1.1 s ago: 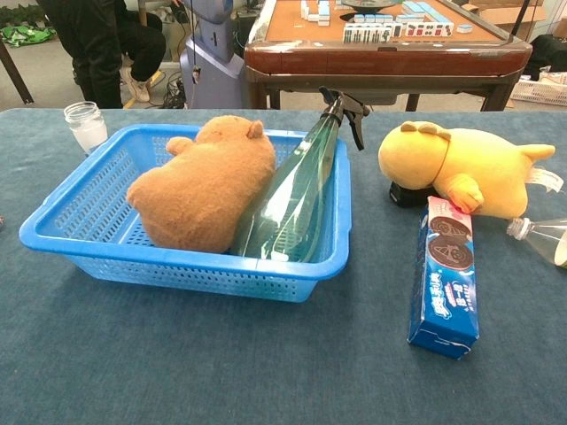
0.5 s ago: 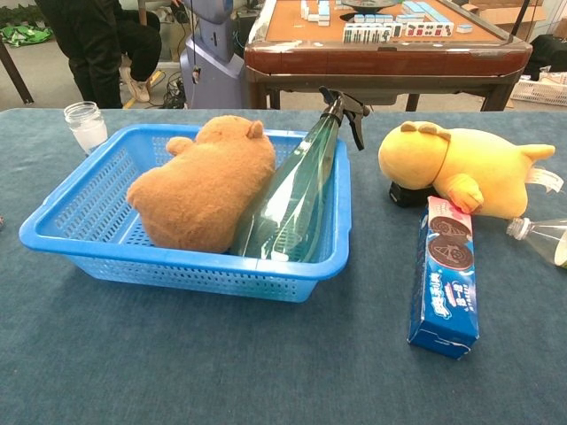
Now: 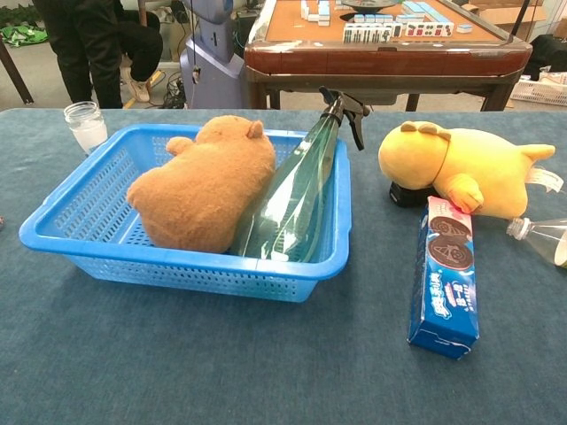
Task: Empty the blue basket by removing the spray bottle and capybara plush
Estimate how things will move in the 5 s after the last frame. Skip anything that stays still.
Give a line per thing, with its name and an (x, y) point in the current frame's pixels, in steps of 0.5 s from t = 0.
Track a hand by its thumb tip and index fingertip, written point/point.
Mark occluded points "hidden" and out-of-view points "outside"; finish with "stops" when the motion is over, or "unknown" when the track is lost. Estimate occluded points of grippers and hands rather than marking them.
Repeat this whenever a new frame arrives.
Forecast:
green transparent spray bottle: (294, 191) (294, 191) (294, 191) (294, 190) (291, 185) (278, 190) (253, 168) (315, 64) (415, 38) (426, 93) (434, 132)
brown capybara plush: (203, 185) (203, 185) (203, 185) (204, 184) (202, 181) (187, 187) (169, 181) (215, 207) stops
right robot hand: outside (455, 135)/(392, 92) (353, 152)/(286, 111) (340, 156)/(285, 130) (330, 160)/(287, 144) (321, 165)/(283, 148) (309, 133)/(269, 112) (387, 42)/(349, 19) (476, 32)/(446, 0) (468, 90)/(453, 64) (477, 127)/(454, 94)

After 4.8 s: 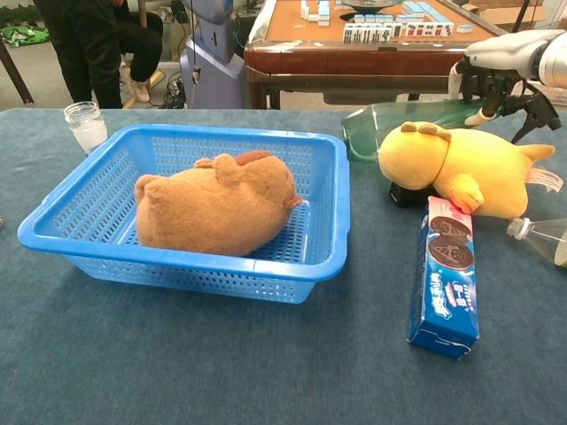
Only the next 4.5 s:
green transparent spray bottle: (431, 126) (437, 139) stops
brown capybara plush: (214, 207) (214, 207) (214, 207) (214, 207) (214, 207) (214, 207) (213, 208) (198, 182) (116, 104) (30, 100)
left robot hand: outside outside outside (0, 155)/(21, 64) (109, 199)/(181, 105) (168, 213)/(214, 138) (200, 221)/(232, 161) (185, 185)/(208, 130) (101, 102)/(106, 44) outside
right robot hand: (466, 122)/(453, 97) (495, 123)/(460, 80) (527, 81)/(480, 21) outside outside outside outside outside outside outside

